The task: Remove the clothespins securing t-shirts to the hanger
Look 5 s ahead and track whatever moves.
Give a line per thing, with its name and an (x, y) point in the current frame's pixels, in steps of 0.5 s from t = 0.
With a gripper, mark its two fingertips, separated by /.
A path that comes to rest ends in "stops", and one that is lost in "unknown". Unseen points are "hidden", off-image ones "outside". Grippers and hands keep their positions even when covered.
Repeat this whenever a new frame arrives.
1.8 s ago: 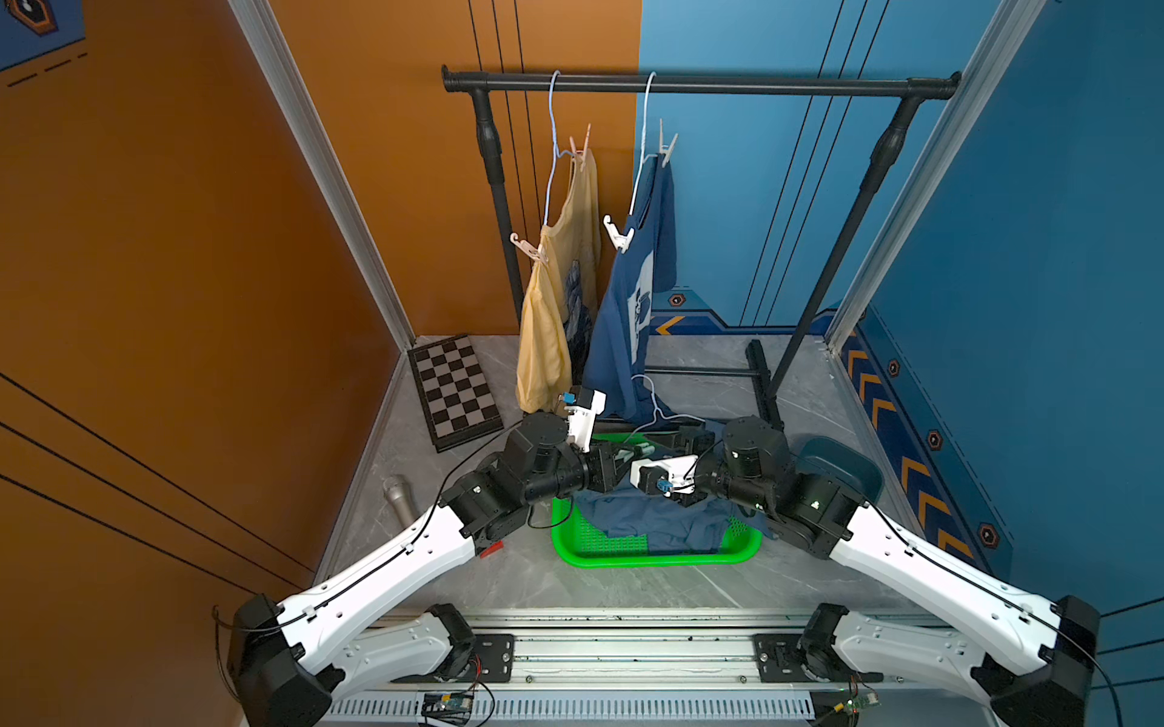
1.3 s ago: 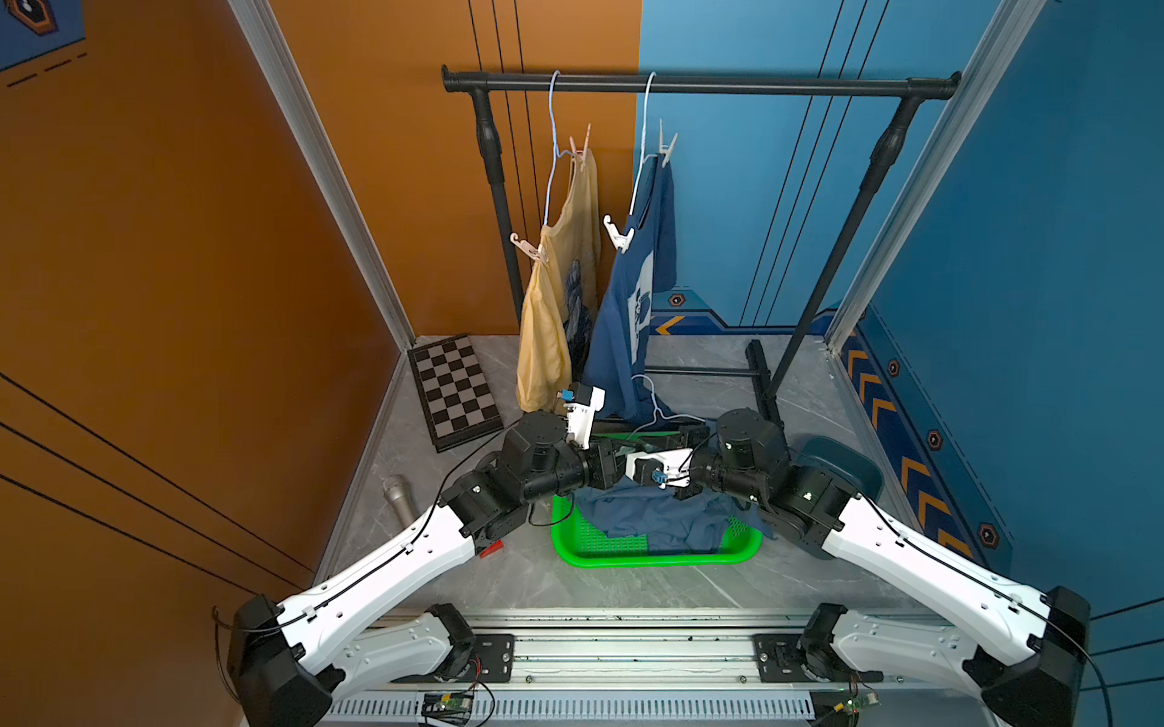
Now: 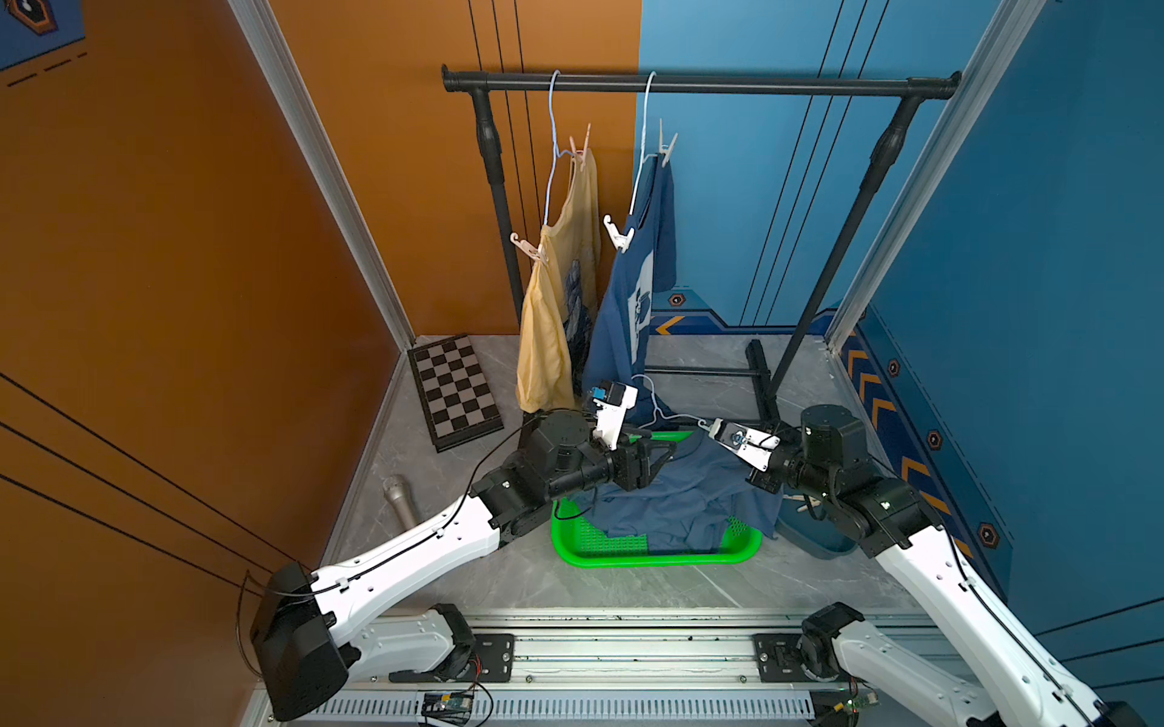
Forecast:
robot's left gripper: (651, 435)/(675, 447) (730, 450)/(754, 479) (765, 471)/(786, 501) (778, 476)/(800, 505) (781, 485)/(803, 511) (777, 485)/(800, 512) (748, 466)/(774, 496) (661, 444)/(690, 469) (595, 446)/(626, 466) (583, 447)/(615, 465) (579, 446)/(611, 463)
robot's right gripper: (728, 441)/(732, 433) (784, 461)/(791, 456) (813, 477)/(820, 474) (815, 492)/(822, 489) (810, 504)/(817, 502) (805, 511)/(824, 504) (783, 451)/(814, 439) (717, 416)/(751, 402) (660, 422)/(682, 406) (648, 417)/(663, 405) (648, 417)/(651, 415)

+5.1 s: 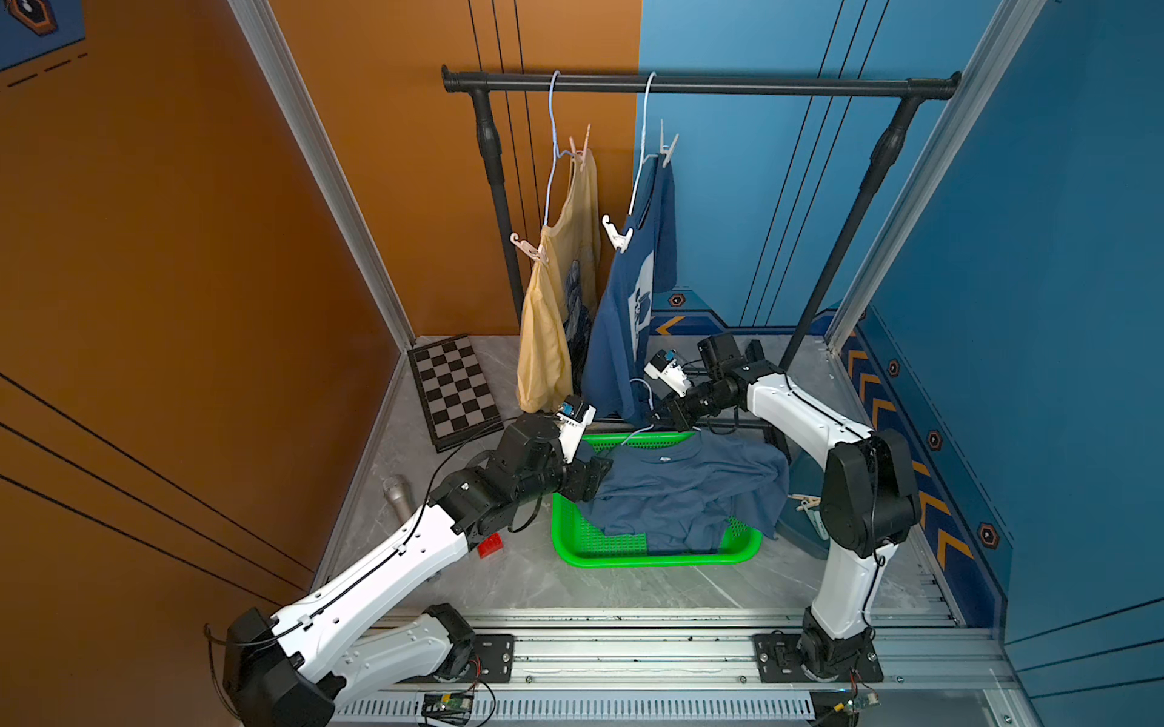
slate blue t-shirt: (680, 489) (684, 483) (687, 485) (683, 489) (681, 486) (679, 482) (645, 474) (623, 472) (627, 481) (634, 487) (644, 490)
light blue wire hanger: (662, 429) (667, 423) (680, 426) (678, 429) (675, 426) (677, 422) (654, 400) (631, 376) (611, 349) (627, 324) (694, 316)
robot's left gripper: (578, 446)/(610, 464) (572, 440)/(605, 459) (568, 418)/(605, 446) (533, 421)/(569, 455) (538, 421)/(565, 449) (548, 430)/(549, 431) (501, 415)/(503, 416) (493, 418)/(494, 418) (533, 415)/(534, 415) (576, 420)/(578, 420) (654, 402)/(655, 403)
robot's right gripper: (648, 418)/(649, 417) (659, 410)/(661, 408) (684, 412)/(685, 409) (680, 415)/(681, 412) (676, 410)/(676, 407) (680, 407)/(680, 404) (692, 403)/(692, 400) (692, 381)/(693, 378) (644, 348)/(645, 345) (670, 318)/(672, 315) (749, 323)/(750, 320)

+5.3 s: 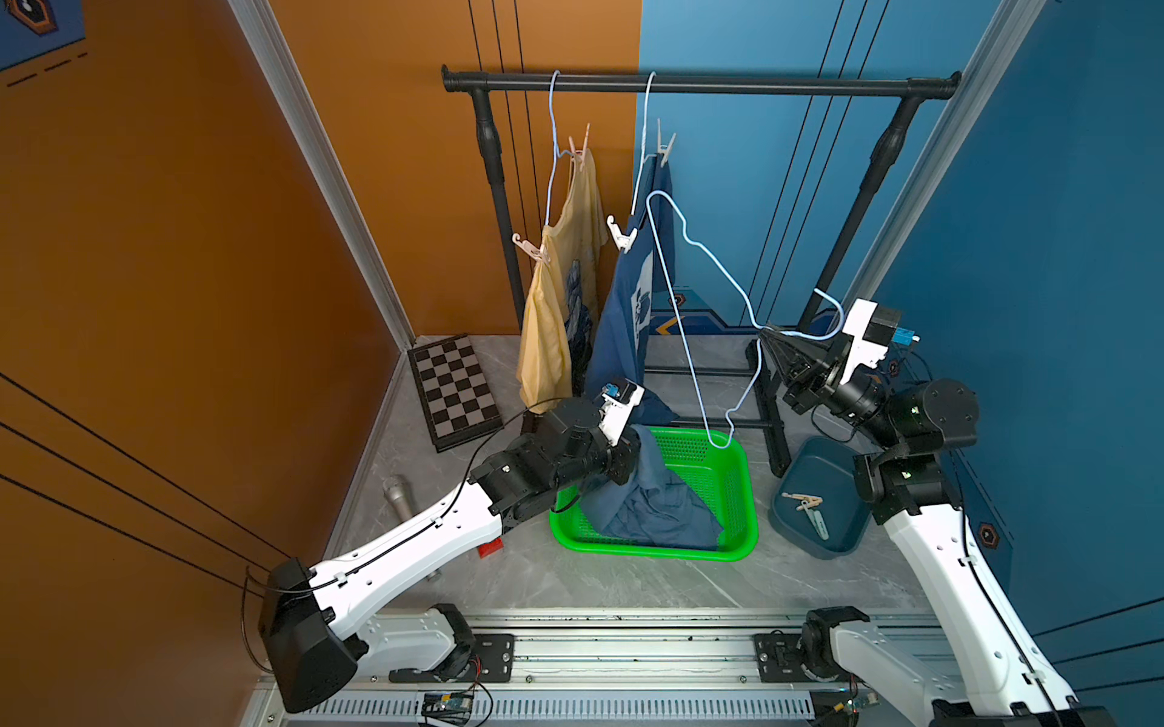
light blue wire hanger: (727, 318) (729, 333) (738, 346) (733, 386) (713, 463) (712, 498) (709, 499) (706, 497) (700, 490) (689, 475) (679, 459)
robot's left gripper: (644, 432)/(645, 433) (611, 499)/(615, 502) (589, 491)/(622, 515) (558, 462)/(597, 494) (566, 414)/(594, 458) (663, 408)/(673, 451) (694, 429)/(695, 453) (692, 431)/(693, 448) (692, 440)/(692, 448) (683, 439)/(683, 442) (636, 425)/(637, 428)
robot's right gripper: (764, 330)/(766, 327) (763, 343)/(765, 340) (771, 355)/(773, 353) (769, 386)/(771, 384) (745, 450)/(746, 448) (728, 466)/(730, 464) (717, 469)/(719, 467) (714, 467)/(716, 465) (714, 466)/(716, 464) (720, 488)/(741, 462) (752, 507)/(776, 474)

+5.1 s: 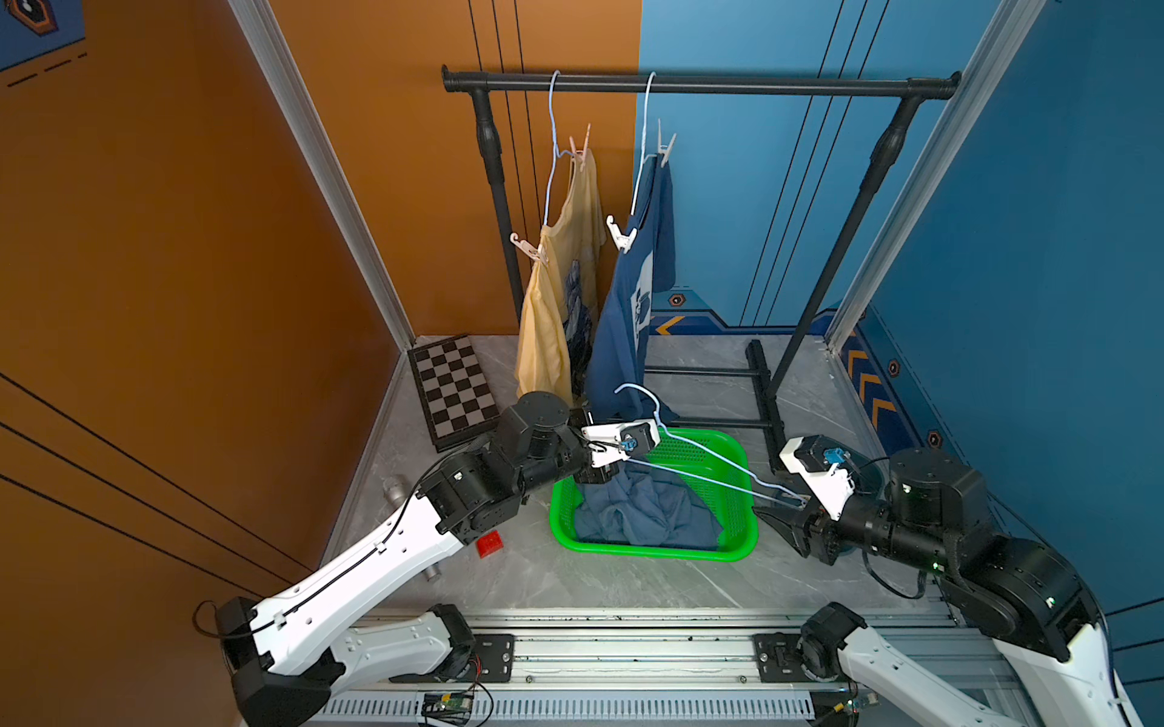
light blue wire hanger: (677, 456) (679, 455) (681, 455) (691, 451) (731, 433) (781, 383) (818, 299) (837, 227) (832, 180) (826, 168) (820, 178)
robot's left gripper: (631, 423)/(632, 426) (631, 427)/(632, 430) (632, 429)/(633, 432) (630, 416)/(639, 448) (650, 405)/(665, 441) (709, 337)/(737, 372) (749, 282)/(783, 310) (765, 235)/(801, 259) (760, 230)/(796, 253) (757, 238)/(793, 261) (751, 243)/(786, 267)
robot's right gripper: (753, 508)/(775, 476) (745, 503)/(760, 477) (747, 487)/(752, 479) (759, 484)/(760, 482) (796, 478)/(798, 476) (832, 443)/(835, 442) (859, 369)/(862, 369) (868, 303)/(870, 303) (867, 239)/(870, 239) (842, 245)/(844, 245) (832, 256)/(876, 257)

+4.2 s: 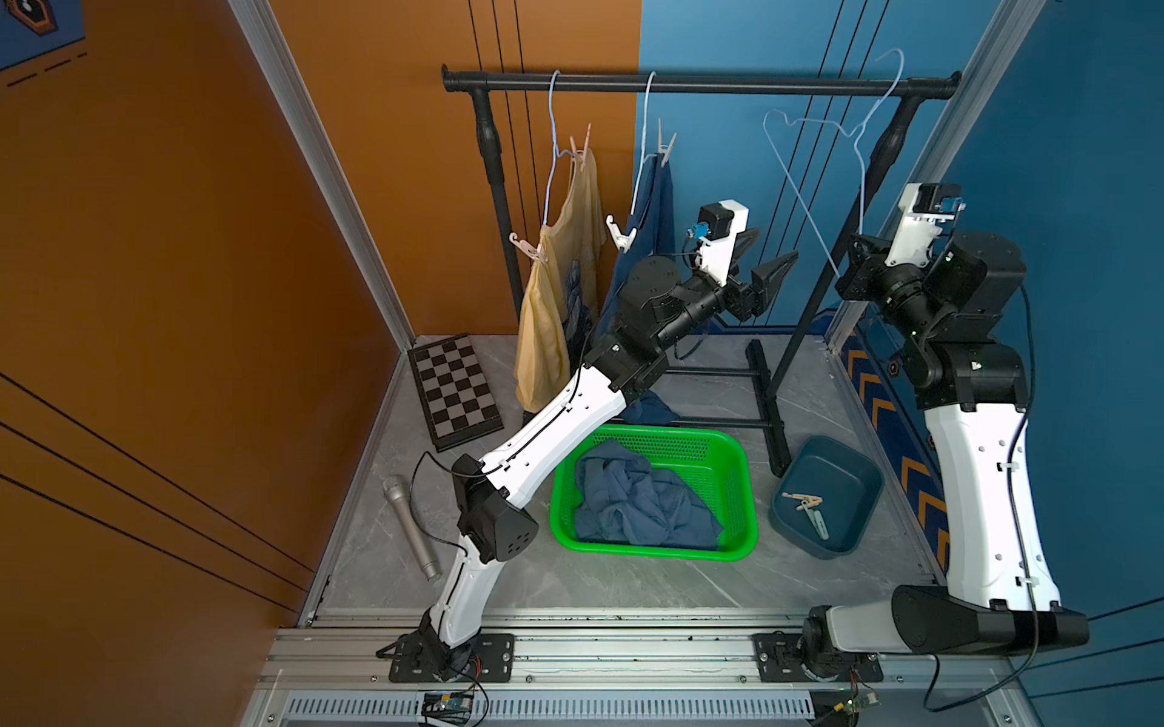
light blue wire hanger: (829, 162) (823, 172) (817, 182) (811, 193) (807, 193) (824, 197) stops
navy printed t-shirt: (631, 300) (631, 300) (631, 300) (631, 300) (631, 300) (631, 300) (631, 300) (638, 300) (645, 299) (650, 298) (655, 297)
white clothespin: (618, 233) (618, 233) (618, 233) (618, 233) (618, 233) (618, 233) (619, 233) (652, 235) (679, 234) (689, 231) (700, 228)
pale grey clothespin: (666, 144) (666, 144) (666, 144) (666, 144) (666, 144) (666, 144) (666, 144) (646, 142) (628, 142) (619, 144) (611, 145)
robot's left gripper: (760, 230)/(796, 253) (756, 244)/(791, 266) (748, 247)/(784, 272) (728, 263)/(767, 293) (673, 263)/(717, 296) (568, 289)/(615, 317) (527, 301)/(575, 324) (530, 300)/(577, 323) (562, 282)/(606, 305) (586, 236)/(632, 258) (592, 204)/(641, 224)
robot's right gripper: (854, 237)/(856, 238) (832, 248)/(855, 249) (841, 270)/(893, 271) (859, 301)/(927, 300) (797, 344)/(867, 323) (658, 359)/(717, 321) (602, 310)/(663, 279) (623, 277)/(679, 261) (701, 253)/(732, 249) (691, 261)/(711, 257) (692, 250)/(694, 250)

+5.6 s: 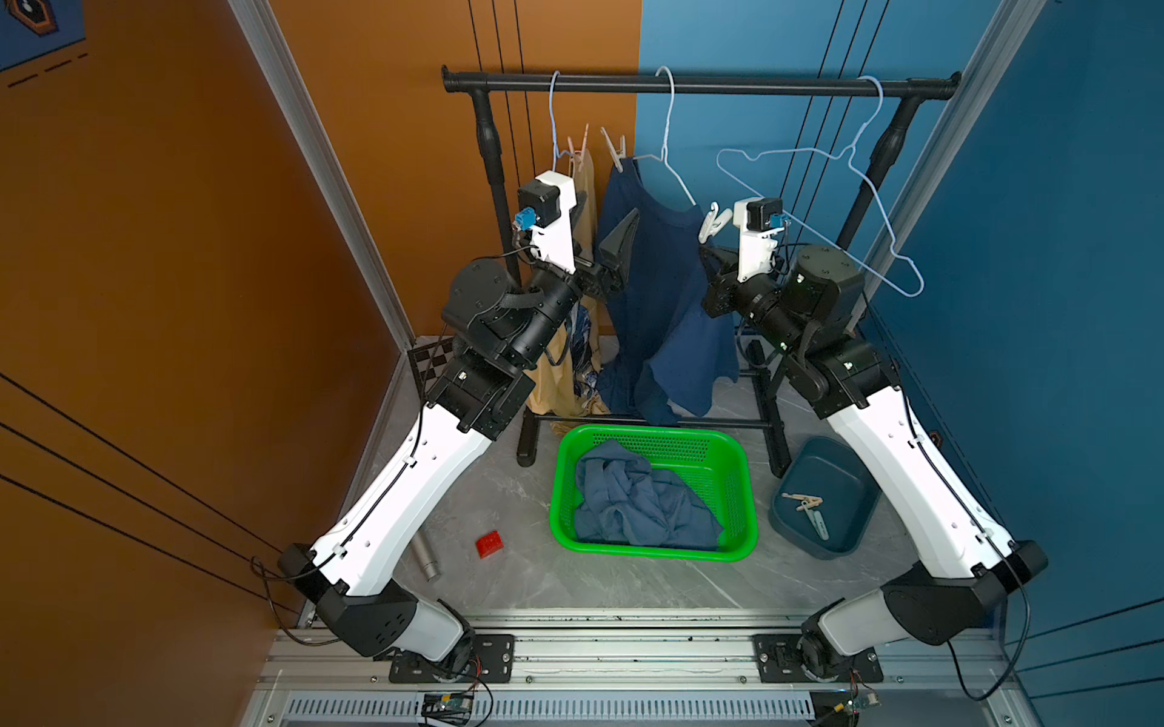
navy printed t-shirt: (664, 296) (672, 287) (683, 292) (702, 316) (724, 312) (726, 303) (753, 344) (734, 400) (689, 442) (671, 452) (667, 463)
white wire hanger: (662, 171) (672, 151) (688, 158) (705, 185) (742, 159) (768, 141) (810, 181) (765, 263) (681, 337) (659, 367) (651, 381)
white clothespin: (715, 222) (729, 208) (751, 221) (785, 257) (860, 264) (930, 271) (989, 325) (921, 373) (799, 396) (754, 409) (744, 420)
pale grey clothespin: (615, 149) (621, 127) (631, 133) (633, 156) (628, 119) (607, 78) (632, 105) (614, 203) (569, 302) (566, 330) (561, 343)
robot's left gripper: (586, 195)/(637, 213) (585, 192)/(635, 210) (585, 190)/(637, 208) (575, 209)/(628, 230) (543, 253)/(597, 275) (523, 277)/(577, 298) (525, 290)/(577, 312) (525, 307)/(576, 328) (519, 313)/(570, 334) (538, 319)/(586, 339) (628, 348)/(659, 371)
robot's right gripper: (703, 247)/(705, 246) (714, 234)/(717, 233) (735, 248)/(738, 247) (765, 285)/(767, 284) (824, 290)/(827, 288) (867, 294)/(869, 291) (918, 342)/(920, 338) (871, 390)/(873, 387) (767, 425)/(768, 422) (736, 422)/(737, 420) (728, 441)/(729, 439)

